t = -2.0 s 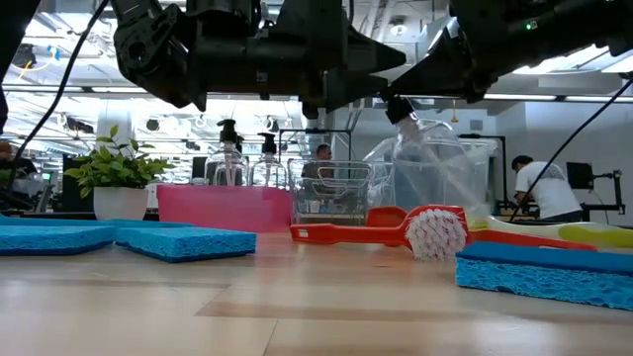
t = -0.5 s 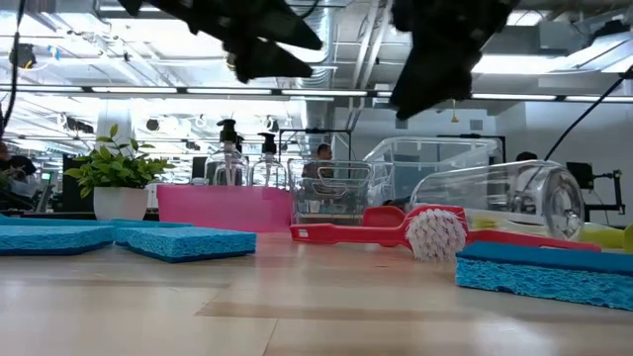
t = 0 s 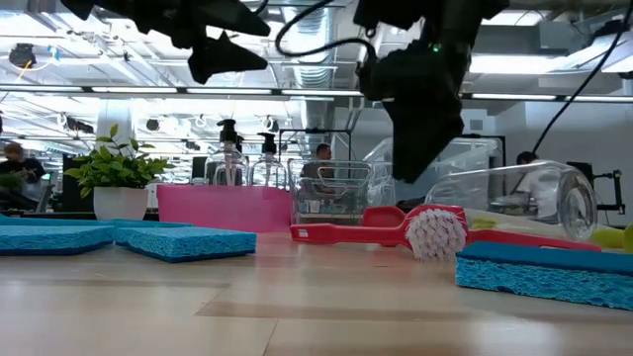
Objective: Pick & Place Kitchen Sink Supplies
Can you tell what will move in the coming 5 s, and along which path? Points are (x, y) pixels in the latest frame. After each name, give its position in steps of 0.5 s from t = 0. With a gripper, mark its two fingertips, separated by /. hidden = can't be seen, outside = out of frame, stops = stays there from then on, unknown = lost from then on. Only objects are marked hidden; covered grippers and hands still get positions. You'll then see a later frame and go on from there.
clear soap dispenser with black pump: (504, 202) (519, 204) (521, 204) (523, 204) (543, 205) (542, 202) (511, 185) (479, 167) (465, 117) (469, 68) (457, 63)
green and white dish brush: (554, 231) (554, 231) (554, 231) (557, 231) (574, 228) (580, 229) (583, 229) stops
left gripper: (270, 33)/(267, 65) (268, 30)/(265, 63) (268, 30)/(265, 63) (268, 29)/(265, 63) (269, 27)/(266, 61) (269, 26)/(266, 61) (269, 25)/(266, 60) (269, 23)/(267, 58) (269, 25)/(267, 60) (280, 21)/(277, 52) (312, 16)/(308, 34)
right gripper: (408, 183)/(396, 178) (419, 203)/(413, 199) (436, 205)/(431, 201) (442, 211)/(436, 205) (454, 217)/(445, 211) (450, 213)/(444, 208) (424, 189)/(420, 183) (399, 165)/(397, 158) (391, 108)/(391, 99) (407, 46)/(408, 38) (407, 24)/(410, 20)

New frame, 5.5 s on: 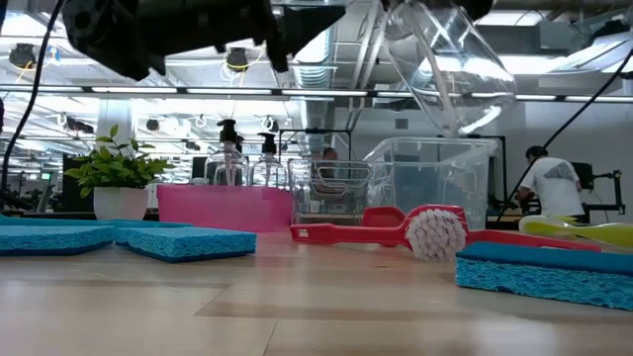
clear soap dispenser with black pump: (445, 57) (435, 42) (431, 42) (426, 43) (423, 44) (422, 44) (420, 44) (418, 48) (413, 59) (406, 74) (354, 73)
left gripper: (345, 10)/(341, 14) (378, 0)/(373, 0) (371, 0)/(367, 0) (374, 0)/(370, 0) (376, 0)/(372, 0) (376, 0)/(372, 0) (376, 0)/(372, 0) (378, 0)/(374, 0) (381, 2)/(378, 4) (383, 9)/(379, 16) (344, 7)/(338, 14)
right gripper: (408, 0)/(411, 0) (400, 0)/(405, 0) (398, 0)/(403, 0) (394, 0)/(399, 0) (392, 0)/(397, 0) (391, 0)/(396, 0) (391, 0)/(396, 0) (390, 0)/(396, 0) (390, 0)/(398, 0) outside outside

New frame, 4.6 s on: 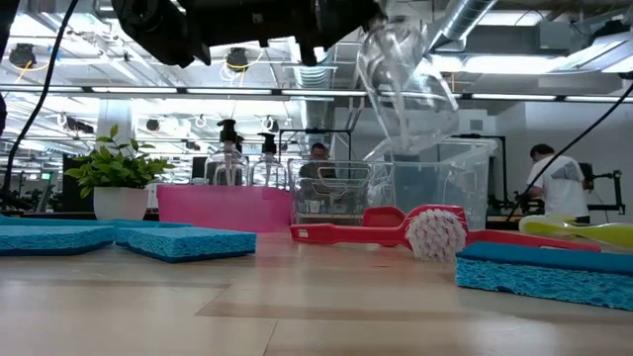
clear soap dispenser with black pump: (405, 77) (341, 72) (291, 83) (261, 117) (253, 147) (254, 155) (256, 162) (259, 164) (259, 164) (260, 168) (261, 172)
left gripper: (383, 10)/(380, 18) (334, 6)/(327, 13) (298, 18)/(286, 23) (283, 54)/(263, 57) (271, 87)/(252, 90) (272, 93)/(253, 97) (275, 100)/(256, 103) (278, 103)/(259, 106) (278, 103)/(259, 106) (279, 103)/(257, 107) (280, 104)/(255, 109)

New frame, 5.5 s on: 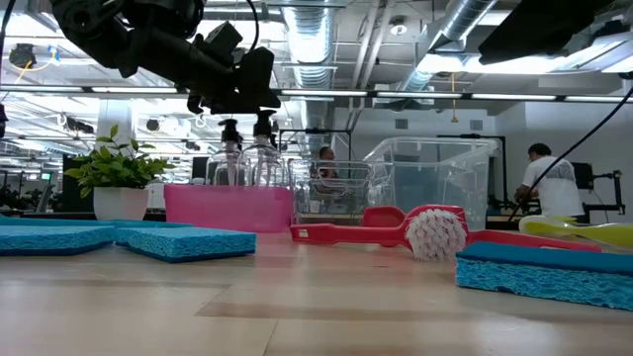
green and white dish brush: (587, 230) (587, 230) (587, 230) (587, 230) (587, 230) (587, 230) (587, 230) (587, 230) (589, 231) (584, 232) (568, 230)
left gripper: (281, 104)/(253, 111) (279, 87)/(255, 95) (278, 70)/(256, 80) (268, 27)/(250, 33) (226, 28)/(215, 31) (192, 38)/(185, 38) (184, 44)/(176, 44) stops
right gripper: (482, 63)/(479, 49) (482, 63)/(479, 49) (483, 63)/(480, 49) (479, 61)/(476, 44) (465, 42)/(466, 31) (483, 65)/(482, 58) (555, 158)/(542, 150) (587, 190)/(578, 186) (595, 212)/(578, 202) (583, 239)/(574, 230) (577, 245)/(570, 237)

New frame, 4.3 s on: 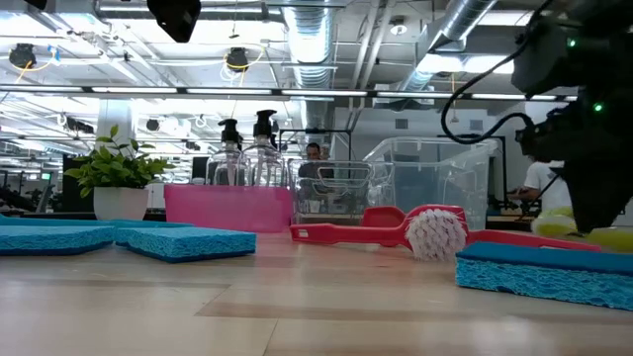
green and white dish brush: (591, 232) (572, 230) (563, 230) (567, 230) (549, 176) (446, 31) (400, 38) (390, 112) (420, 147) (432, 179) (432, 179)
right gripper: (587, 235)/(578, 225) (577, 245)/(570, 236) (577, 245)/(571, 238) (601, 248)/(593, 241) (568, 194)/(562, 186) (451, 32)/(443, 31) (401, 43)/(394, 40) (397, 126)/(389, 125) (422, 145)/(411, 145) (428, 137)/(408, 141) (420, 98)/(403, 106)

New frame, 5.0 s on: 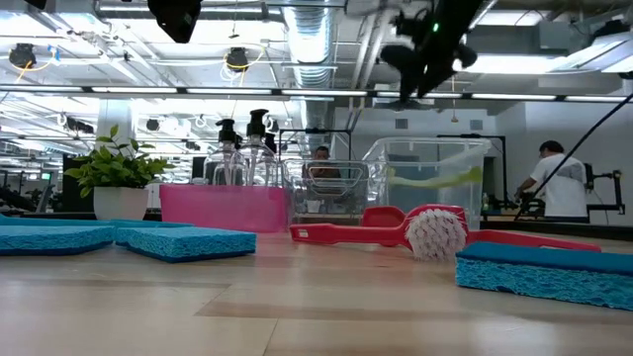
red dish brush: (477, 233) (477, 233) (477, 233) (477, 233) (472, 233) (464, 204) (465, 133) (423, 24) (419, 79) (424, 158) (425, 176)
red dish brush with white bristles: (388, 233) (388, 233) (388, 233) (388, 233) (388, 233) (381, 233) (366, 233) stops
right gripper: (420, 98)/(403, 106) (418, 56)/(404, 53) (397, 77)/(387, 63) (402, 162)/(393, 153) (408, 230)/(401, 224) (415, 220)/(408, 214) (420, 140)/(414, 133) (413, 23)/(408, 20) (415, 79)/(408, 77) (422, 96)/(408, 98) (421, 93)/(408, 95)

